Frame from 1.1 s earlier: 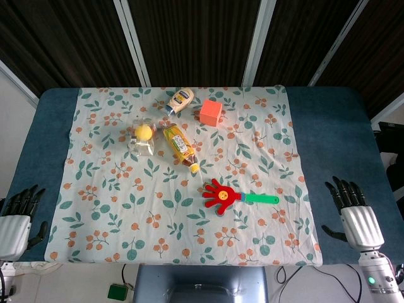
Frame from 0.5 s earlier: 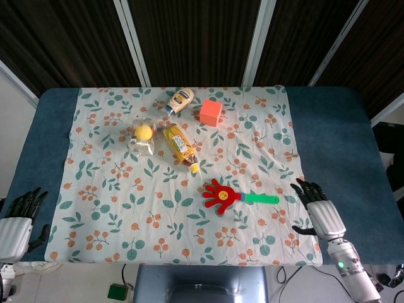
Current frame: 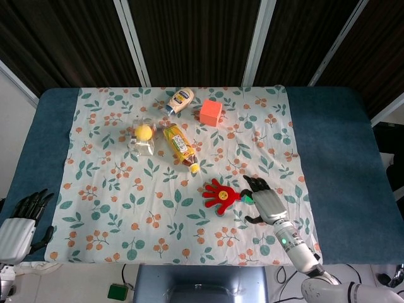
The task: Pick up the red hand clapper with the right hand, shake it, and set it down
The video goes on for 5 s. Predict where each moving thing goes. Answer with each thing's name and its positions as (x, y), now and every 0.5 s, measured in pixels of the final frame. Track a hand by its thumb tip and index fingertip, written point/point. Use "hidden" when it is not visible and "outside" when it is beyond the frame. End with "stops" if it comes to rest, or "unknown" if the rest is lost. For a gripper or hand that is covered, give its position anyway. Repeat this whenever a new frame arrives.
red hand clapper with green handle: (239, 197) (239, 197) (239, 197) (238, 197) (237, 197) (236, 196) (232, 192) (226, 186) (247, 174) (224, 204) (249, 170)
right robot hand: (246, 217)/(241, 196) (246, 206)/(244, 193) (249, 203)/(248, 194) (249, 203)/(248, 194) (248, 202)/(248, 194) (248, 201)/(247, 193) (244, 198)/(243, 190) (239, 194)/(239, 186) (256, 187)/(258, 176) (239, 210)/(237, 201) (256, 187)/(258, 176)

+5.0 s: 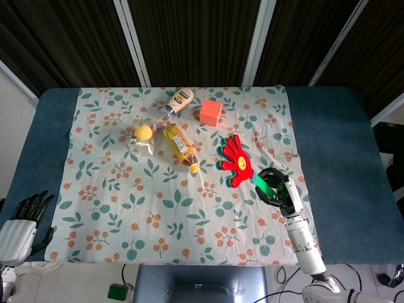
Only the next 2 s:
red hand clapper with green handle: (249, 170) (227, 194) (222, 205) stops
right robot hand: (256, 187)/(258, 176) (238, 202)/(237, 191) (235, 208)/(231, 196) (260, 213)/(253, 177) (307, 221)/(311, 182)

